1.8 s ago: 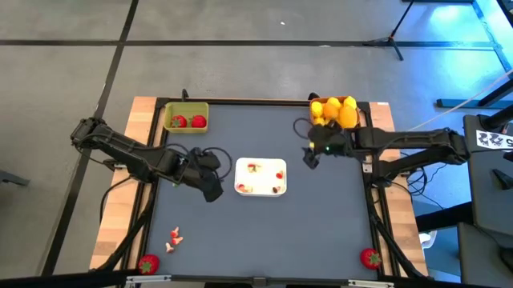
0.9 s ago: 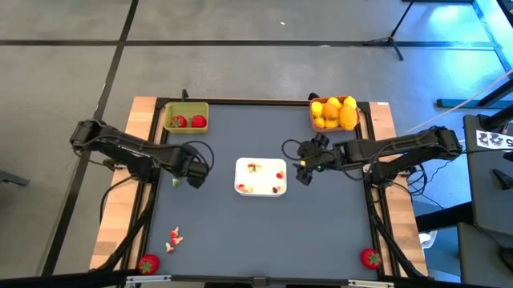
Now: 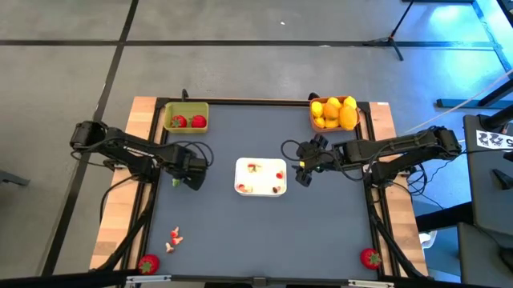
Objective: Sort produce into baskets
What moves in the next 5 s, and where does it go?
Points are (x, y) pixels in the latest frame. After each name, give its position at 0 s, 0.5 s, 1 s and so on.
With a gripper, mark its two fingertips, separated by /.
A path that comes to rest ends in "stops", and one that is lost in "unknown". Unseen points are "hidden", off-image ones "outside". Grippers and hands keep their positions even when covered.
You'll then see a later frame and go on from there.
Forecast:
dark red toy mushroom: hidden hidden (183, 166) hidden hidden hidden hidden hidden hidden hidden (235, 167)
robot's left gripper: (181, 174)/(188, 179) (189, 175)/(192, 178) (230, 170)/(231, 172) (247, 169)/(248, 173) (235, 165)/(239, 176) (191, 159)/(200, 168) (179, 161)/(190, 168) (179, 165)/(187, 171) (185, 167)/(187, 169) (204, 166)/(206, 169) (235, 167)/(236, 170)

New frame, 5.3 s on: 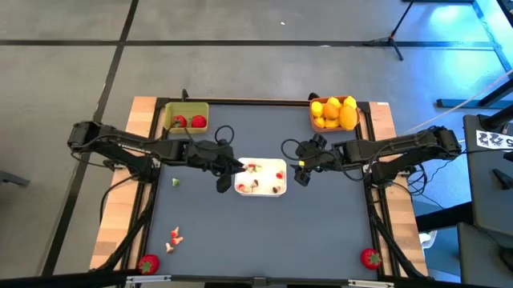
dark red toy mushroom: (244, 167) (244, 174) (244, 182) (244, 183) (244, 183) (244, 183) (244, 183) (244, 183) (244, 183) (243, 180) (242, 178)
small green toy vegetable: (176, 182) (176, 182) (176, 182) (176, 182) (176, 182) hidden hidden hidden (233, 174) (250, 183) (248, 182)
robot's left gripper: (245, 167)/(245, 171) (241, 164)/(242, 176) (212, 166)/(215, 175) (196, 172)/(202, 179) (191, 176)/(198, 184) (177, 180)/(185, 187) (175, 183)/(179, 188) (194, 178)/(195, 180) (234, 175)/(234, 178) (238, 174)/(239, 184) (202, 202)/(205, 211)

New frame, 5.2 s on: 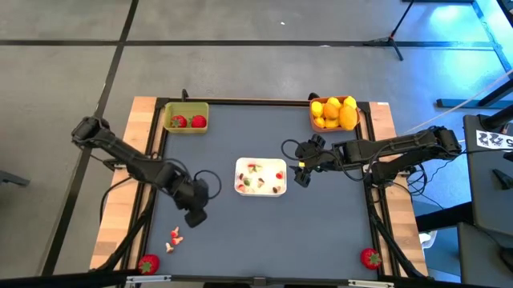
red-capped toy mushroom: (175, 233) (175, 233) (174, 233) (174, 234) hidden (240, 182) (250, 170) (262, 175) stops
robot's left gripper: (193, 210)/(198, 219) (178, 224)/(187, 231) (174, 228)/(182, 235) (176, 232)/(178, 234) (206, 208)/(207, 210) (241, 184)/(241, 187) (251, 170)/(252, 175) (244, 179)/(245, 191) (221, 202)/(221, 213) (192, 221)/(195, 232) (176, 236)/(180, 246)
robot's right gripper: (290, 166)/(297, 151) (290, 166)/(297, 151) (290, 166)/(297, 151) (290, 166)/(297, 151) (290, 166)/(297, 151) (290, 169)/(297, 154) (290, 169)/(296, 154) (290, 169)/(296, 154) (290, 170)/(296, 155) (289, 192)/(294, 176) (292, 219)/(295, 202)

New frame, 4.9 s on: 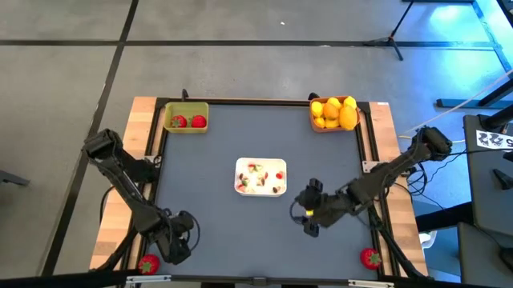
red-capped toy mushroom: hidden hidden hidden hidden (248, 180) (251, 181) (256, 182) stops
robot's left gripper: (177, 235)/(182, 245) (176, 238)/(178, 244) (183, 236)/(183, 238) (213, 214)/(213, 215) (248, 179)/(249, 182) (251, 171)/(253, 177) (244, 195)/(243, 209) (201, 227)/(202, 241) (172, 239)/(177, 251) (166, 245)/(170, 255) (171, 248)/(172, 250)
robot's right gripper: (292, 216)/(295, 199) (288, 222)/(292, 205) (279, 225)/(284, 209) (275, 230)/(279, 214) stops

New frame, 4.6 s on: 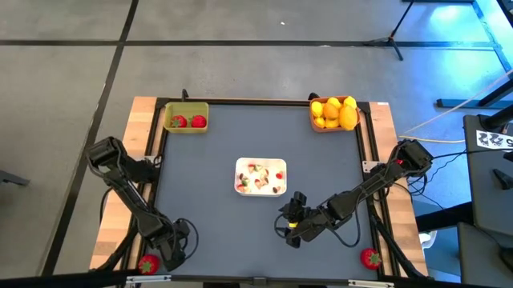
beige toy mushroom: hidden hidden hidden (236, 196) (247, 187) (253, 178) (254, 174) stops
robot's left gripper: (166, 246)/(169, 254) (173, 249)/(173, 250) (198, 233)/(198, 235) (231, 204)/(231, 208) (249, 180)/(250, 188) (236, 197)/(235, 210) (214, 225)/(210, 238) (215, 215)/(212, 233) (212, 218)/(210, 238) (183, 232)/(186, 250) (168, 232)/(173, 250)

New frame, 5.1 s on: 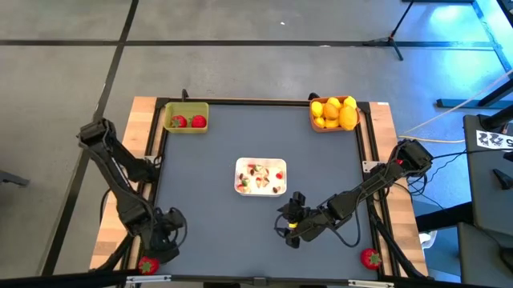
red toy strawberry: (148, 264) (148, 264) (148, 264) (148, 264) (148, 264) (148, 264) (158, 254) (182, 224) hidden hidden hidden
robot's left gripper: (167, 233)/(173, 251) (153, 240)/(162, 258) (144, 251)/(154, 269) (141, 254)/(151, 272) (145, 255)/(153, 273) (140, 257)/(147, 275) (152, 256)/(156, 268) (179, 223)/(184, 235) (197, 161)/(204, 172) (183, 122)/(195, 129) (176, 101)/(189, 106)
robot's right gripper: (274, 228)/(278, 211) (272, 227)/(276, 210) (273, 227)/(276, 211) (273, 227)/(276, 211) (273, 227)/(276, 210) (273, 227)/(276, 210) (273, 227)/(276, 210) (273, 225)/(276, 208) (274, 220)/(279, 203) (294, 191)/(302, 175) (300, 159)/(312, 147)

